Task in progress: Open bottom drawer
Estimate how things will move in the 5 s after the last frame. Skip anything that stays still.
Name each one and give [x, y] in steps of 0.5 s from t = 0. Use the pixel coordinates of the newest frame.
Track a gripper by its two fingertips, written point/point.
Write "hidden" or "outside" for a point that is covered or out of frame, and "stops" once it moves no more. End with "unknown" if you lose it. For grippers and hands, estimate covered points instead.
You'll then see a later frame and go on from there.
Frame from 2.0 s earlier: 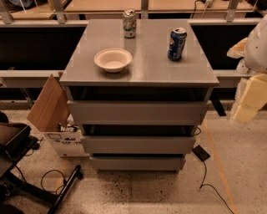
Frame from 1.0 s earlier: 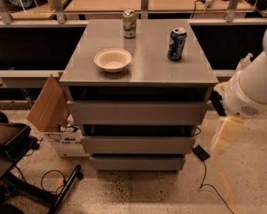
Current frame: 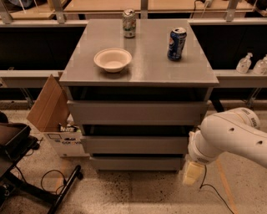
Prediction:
robot gripper with yellow fingers: [188, 185]/[182, 177] [186, 186]/[180, 179] [177, 193]/[173, 184] [168, 198]/[166, 189] [160, 199]/[160, 191] [159, 199]/[159, 191] [157, 199]/[157, 191] [159, 195]/[159, 188] [159, 191]/[159, 184] [159, 188]/[159, 181] [157, 186]/[158, 179]

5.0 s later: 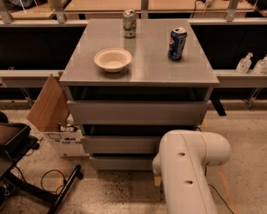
robot gripper with yellow fingers: [157, 186]/[158, 179] [158, 180]/[158, 174] [158, 174]/[159, 168] [158, 173]/[159, 167] [159, 173]/[159, 168] [159, 174]/[159, 168] [159, 175]/[159, 169] stops

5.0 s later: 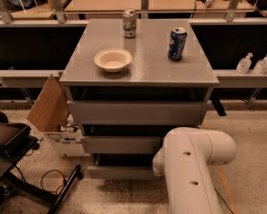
grey drawer: [138, 168] [138, 168] [138, 168] [138, 169] [138, 170] [138, 173] [138, 177] stops
robot gripper with yellow fingers: [159, 177]/[160, 171] [158, 186]/[159, 179] [158, 191]/[159, 184] [158, 187]/[159, 180] [159, 185]/[160, 179] [160, 189]/[160, 183] [161, 194]/[161, 187] [161, 196]/[161, 189] [161, 198]/[161, 191] [162, 207]/[162, 199] [166, 206]/[166, 198]

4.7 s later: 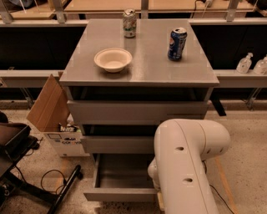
grey drawer: [138, 179] [138, 179] [138, 179] [138, 179] [138, 179] [137, 181] [137, 184] [138, 186] [138, 189] stops
robot gripper with yellow fingers: [163, 210]/[163, 202] [168, 204]/[168, 196] [174, 197]/[173, 191] [177, 192]/[176, 186] [177, 189]/[175, 184] [173, 195]/[172, 189] [170, 200]/[169, 194] [169, 204]/[168, 198] [168, 210]/[167, 204] [169, 212]/[168, 207] [173, 212]/[171, 207]

